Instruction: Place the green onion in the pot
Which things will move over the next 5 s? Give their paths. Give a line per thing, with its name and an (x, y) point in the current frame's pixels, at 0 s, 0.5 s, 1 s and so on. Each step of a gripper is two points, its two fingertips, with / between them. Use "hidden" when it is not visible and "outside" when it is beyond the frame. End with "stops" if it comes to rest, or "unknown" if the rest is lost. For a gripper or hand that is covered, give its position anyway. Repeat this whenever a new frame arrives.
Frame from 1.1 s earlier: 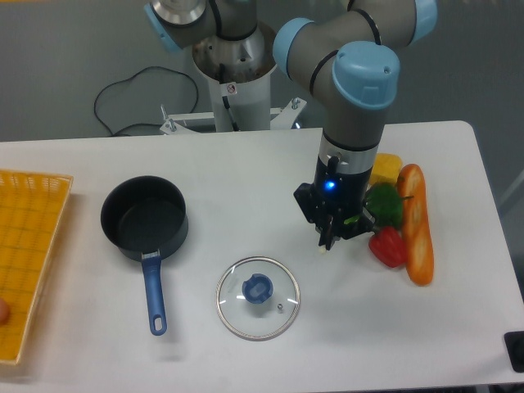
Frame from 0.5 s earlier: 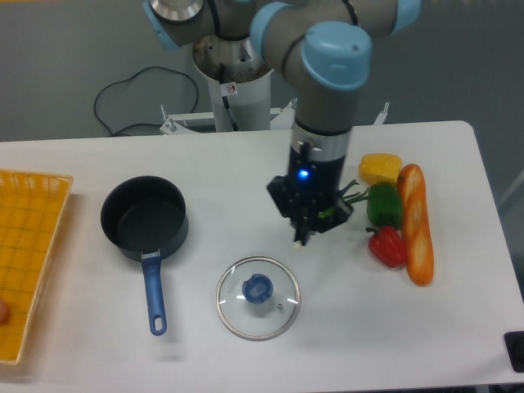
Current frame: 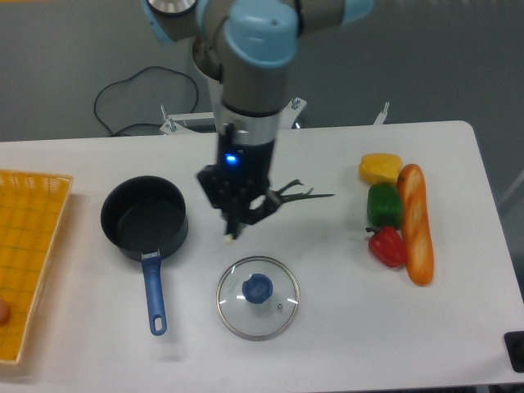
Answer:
green onion: (274, 202) (208, 196) (172, 196) (144, 199) (122, 203) (110, 204) (101, 204) (97, 205) (109, 213) (121, 217) (124, 221)
gripper: (238, 236)/(232, 233) (166, 224)/(160, 220) (117, 221)/(112, 218) (87, 219)/(82, 216) (60, 223)/(56, 220) (49, 229)/(45, 226) (35, 226)/(31, 222) (32, 231)/(29, 227) (50, 242)/(46, 238) (75, 247)/(72, 243) (77, 253)/(73, 249)

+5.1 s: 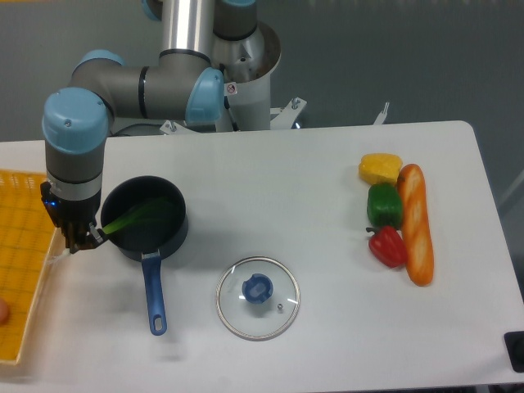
green onion: (124, 222) (124, 226) (124, 230) (124, 235) (124, 239) stops
gripper: (77, 253)/(73, 249) (75, 259)/(71, 256) (75, 267)/(71, 263) (76, 270)/(71, 266) (77, 276)/(72, 271) (77, 280)/(72, 274) (80, 283)/(70, 274) (82, 284)/(69, 272) (102, 288)/(70, 257) (155, 285)/(121, 261) (233, 279)/(194, 256)

